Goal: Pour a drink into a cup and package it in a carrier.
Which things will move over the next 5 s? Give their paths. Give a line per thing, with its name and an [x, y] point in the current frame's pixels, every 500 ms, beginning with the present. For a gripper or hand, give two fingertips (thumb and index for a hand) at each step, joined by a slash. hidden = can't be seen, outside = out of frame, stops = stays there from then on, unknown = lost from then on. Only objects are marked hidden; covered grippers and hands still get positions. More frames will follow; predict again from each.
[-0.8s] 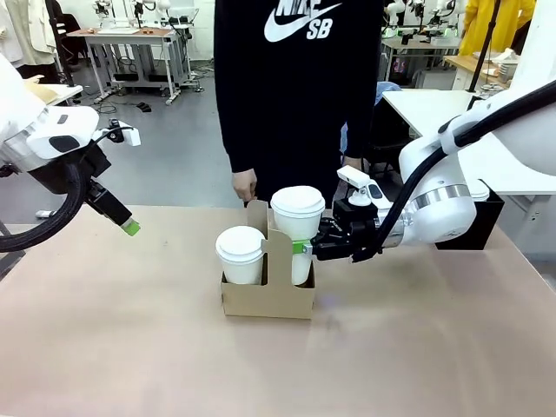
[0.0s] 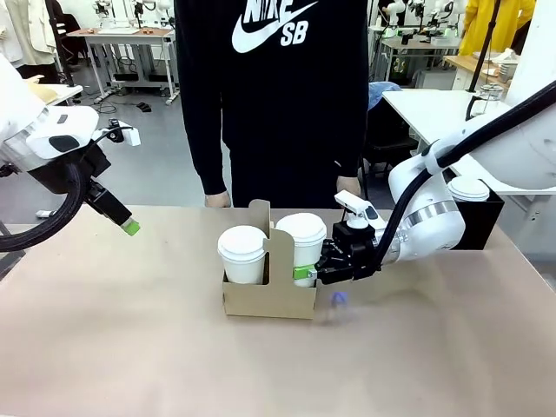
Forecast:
white lidded paper cup: [299, 256] [300, 262] [301, 266] [301, 266] [301, 266] [301, 266] [301, 266] [301, 266] [301, 266] [293, 234] [312, 189]
white lidded paper cup: [244, 264] [246, 264] [247, 264] [247, 264] [247, 264] [247, 264] [247, 264] [247, 264] [247, 263] [243, 235] [281, 195]
brown cardboard cup carrier: [270, 268] [271, 268] [272, 268] [272, 268] [272, 268] [272, 268] [272, 268] [272, 268] [272, 268] [266, 240] [294, 201]
right gripper: [293, 274]/[289, 248] [305, 272]/[294, 242] [323, 268]/[304, 235] [365, 254]/[350, 226] [417, 246]/[416, 225] [443, 257]/[448, 240] stops
hand on the left: [228, 207]/[222, 211] [240, 206]/[234, 211] [251, 205]/[245, 210] [258, 200]/[252, 207] [261, 198]/[255, 206] [259, 199]/[253, 207] [260, 199]/[254, 207] [270, 177]/[265, 187] [285, 206]/[267, 219] [278, 191]/[267, 202] [305, 150]/[301, 158]
hand on the right: [341, 201]/[346, 208] [347, 202]/[352, 209] [353, 204]/[357, 210] [355, 205]/[360, 209] [355, 205]/[361, 209] [355, 205]/[361, 209] [355, 205]/[361, 209] [356, 204]/[361, 209] [358, 199]/[357, 206] [355, 196]/[353, 203] [354, 195]/[351, 202]

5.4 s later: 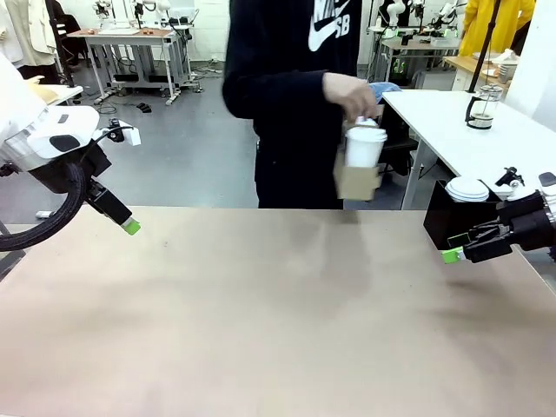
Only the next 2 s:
white lidded paper cup: [361, 149] [432, 114] [480, 111] [493, 114] [493, 114]
white lidded paper cup: [363, 158] [459, 116] [511, 111] [516, 115] [516, 115]
brown cardboard cup carrier: [359, 162] [442, 121] [495, 113] [502, 114] [502, 114]
hand on the left: [374, 113]/[367, 119] [457, 77]/[453, 85] [516, 74]/[513, 82] [523, 82]/[526, 86] [452, 127]/[440, 136]

